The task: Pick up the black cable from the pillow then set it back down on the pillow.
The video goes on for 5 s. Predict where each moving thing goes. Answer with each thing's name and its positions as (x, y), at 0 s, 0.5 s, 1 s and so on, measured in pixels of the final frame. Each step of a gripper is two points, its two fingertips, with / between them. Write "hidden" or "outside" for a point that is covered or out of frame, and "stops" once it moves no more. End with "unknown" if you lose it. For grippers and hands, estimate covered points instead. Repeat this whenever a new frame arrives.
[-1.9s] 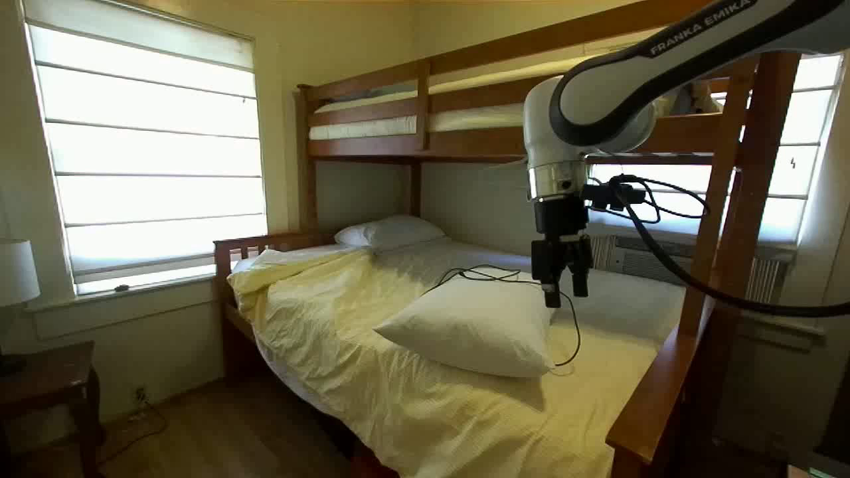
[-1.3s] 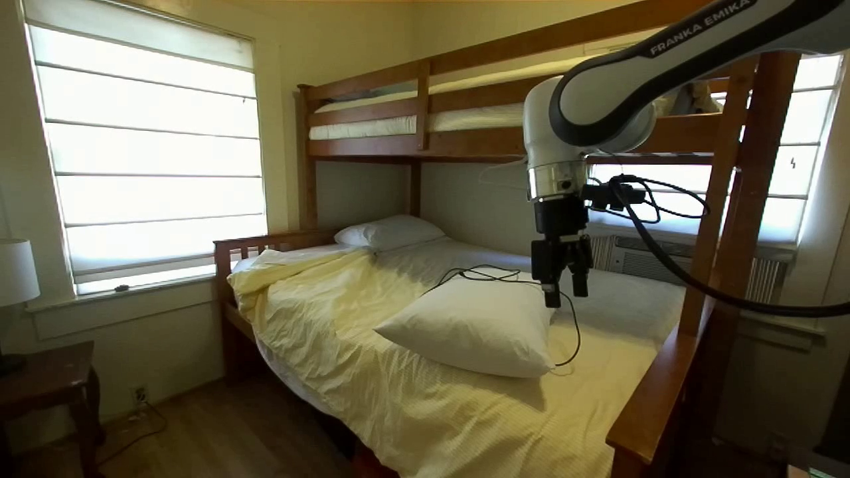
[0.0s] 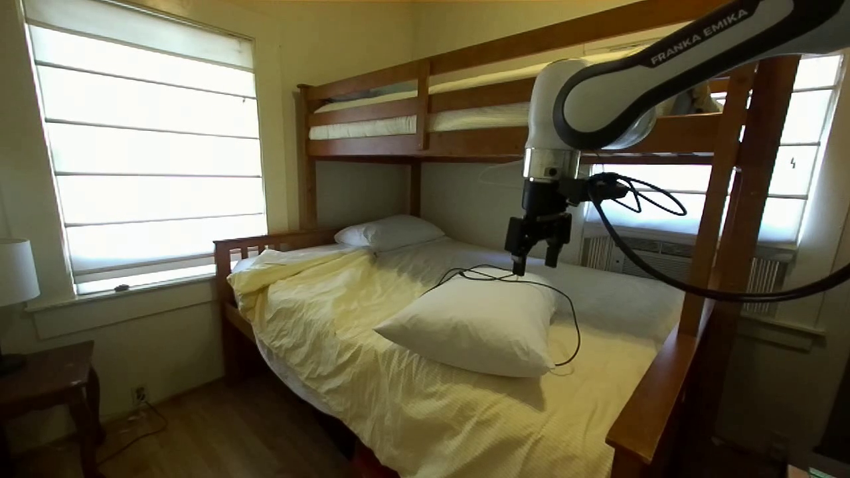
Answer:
gripper: (550, 266)/(519, 274) (554, 221)/(523, 230) (552, 216)/(520, 225) (552, 216)/(519, 224) (539, 198)/(509, 207) (523, 197)/(500, 212) (513, 203)/(493, 219) (510, 231)/(496, 250) (496, 249)/(483, 267) (495, 253)/(486, 271) (491, 257)/(484, 275)

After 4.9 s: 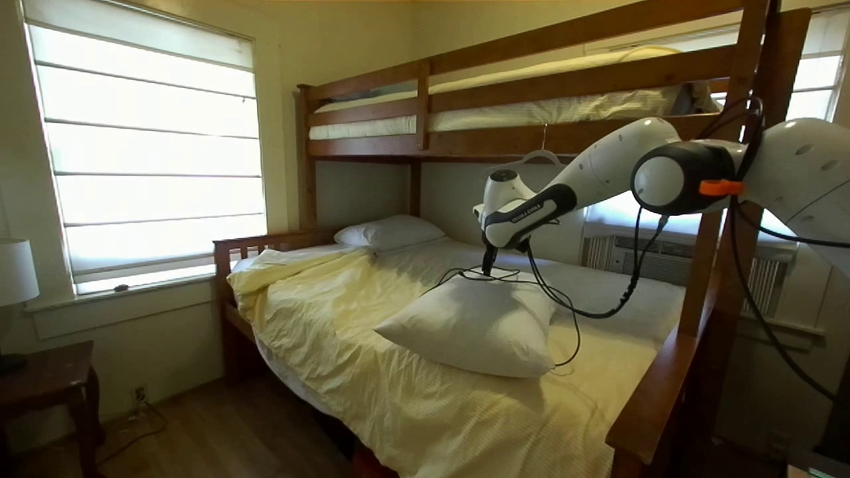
black cable: (510, 292) (510, 292) (510, 292) (510, 292) (510, 292) (508, 292) (503, 287) (495, 273) (493, 269) (490, 264) (487, 243)
gripper: (494, 256)/(487, 274) (484, 260)/(476, 277) (488, 259)/(478, 275) (489, 258)/(479, 275) (488, 265)/(479, 280) (486, 271)/(482, 276) (485, 278)/(485, 278) (479, 244)/(478, 245) (476, 229)/(475, 230) (476, 230)/(475, 230) (469, 193)/(468, 194)

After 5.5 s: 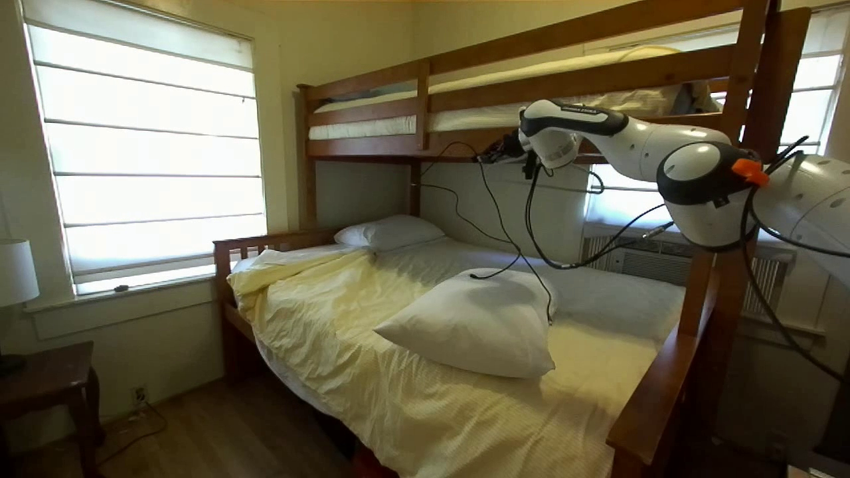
black cable: (481, 222) (472, 207) (452, 193) (432, 185) (440, 175) (459, 156) (461, 183) (446, 193) (450, 206) (458, 235) (465, 256)
gripper: (475, 161)/(474, 162) (468, 151)/(467, 152) (436, 125)/(436, 126) (432, 120)/(432, 122) (446, 108)/(445, 110) (477, 78)/(476, 80) (451, 111)/(450, 113) (431, 122)/(431, 123) (432, 144)/(432, 146) (445, 168)/(446, 178) (456, 184)/(463, 197)

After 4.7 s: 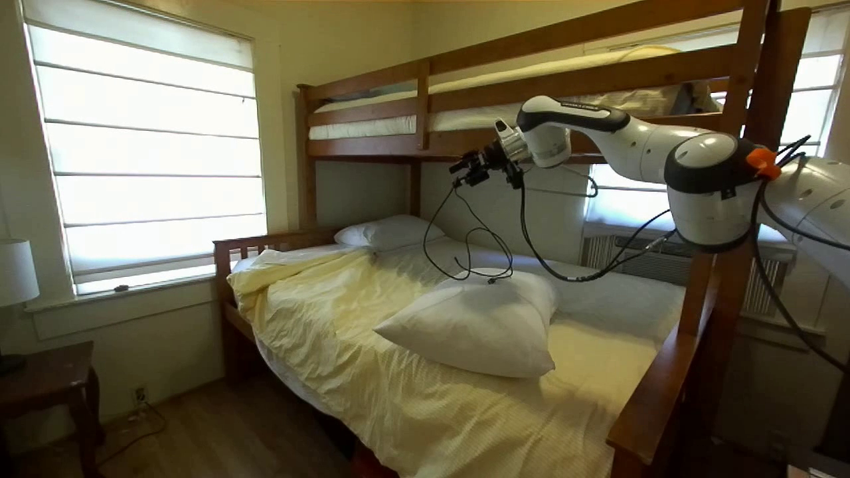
black cable: (464, 242) (466, 268) (446, 280) (425, 291) (406, 300) stops
gripper: (451, 175)/(455, 188) (469, 196)/(477, 209) (476, 216)/(484, 228) (478, 199)/(476, 214) (470, 195)/(463, 209) (474, 220)/(467, 233) (469, 238)/(461, 251) (471, 239)/(461, 251) (493, 257)/(479, 267) (487, 265)/(470, 273) (487, 260)/(470, 267)

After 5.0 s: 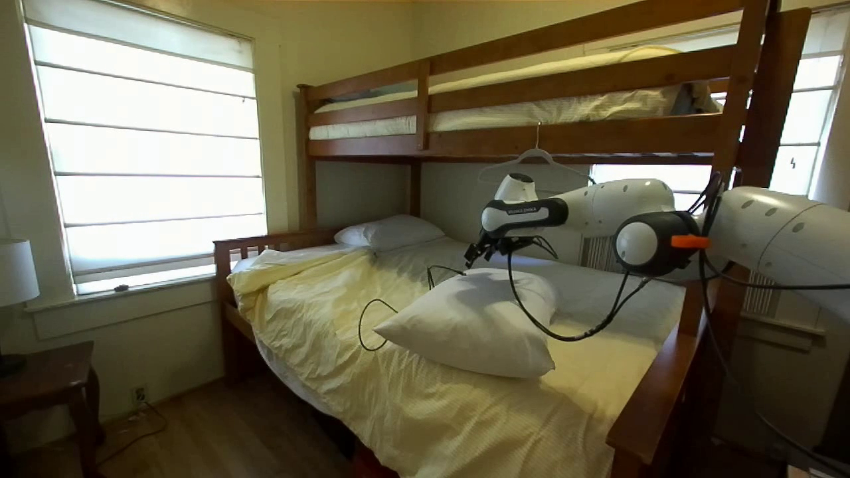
black cable: (406, 300) (406, 300) (406, 300) (406, 300) (408, 298) (410, 287) (417, 281) (416, 274) (416, 279) stops
gripper: (487, 260)/(470, 267) (476, 259)/(456, 263) (473, 271)/(453, 274) (471, 275)/(459, 276) (467, 275)/(466, 276) (465, 239)/(464, 239) (476, 228)/(475, 229) (469, 216)/(467, 217) (488, 224)/(486, 225) (465, 232)/(464, 233) (459, 233)/(458, 234)

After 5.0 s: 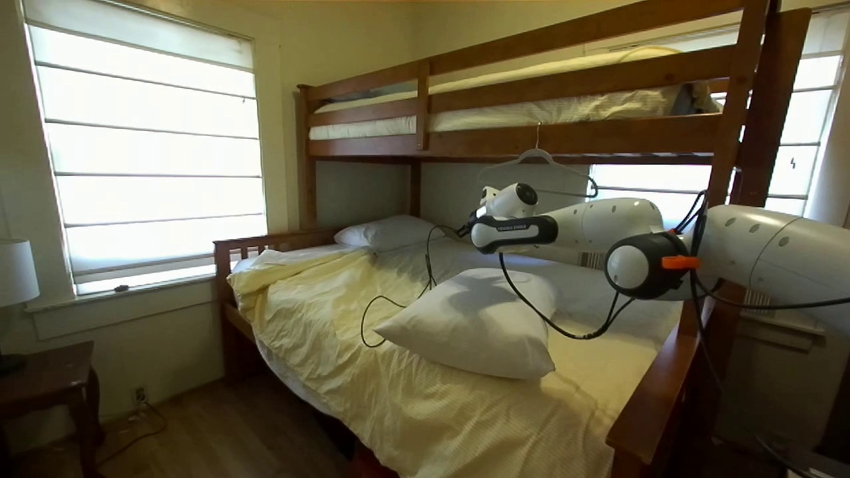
black cable: (412, 284) (402, 292) (409, 284) (417, 276) (425, 268) (426, 258) (424, 259) (419, 258) (429, 274) (439, 278) (442, 275)
gripper: (459, 233)/(458, 234) (442, 251)/(441, 252) (454, 241)/(453, 242) (469, 216)/(468, 217) (480, 205)/(479, 206) (477, 197)/(475, 197) (469, 202)/(467, 202) (450, 194)/(449, 193) (487, 234)/(485, 234) (511, 247)/(510, 247) (513, 238)/(512, 239)

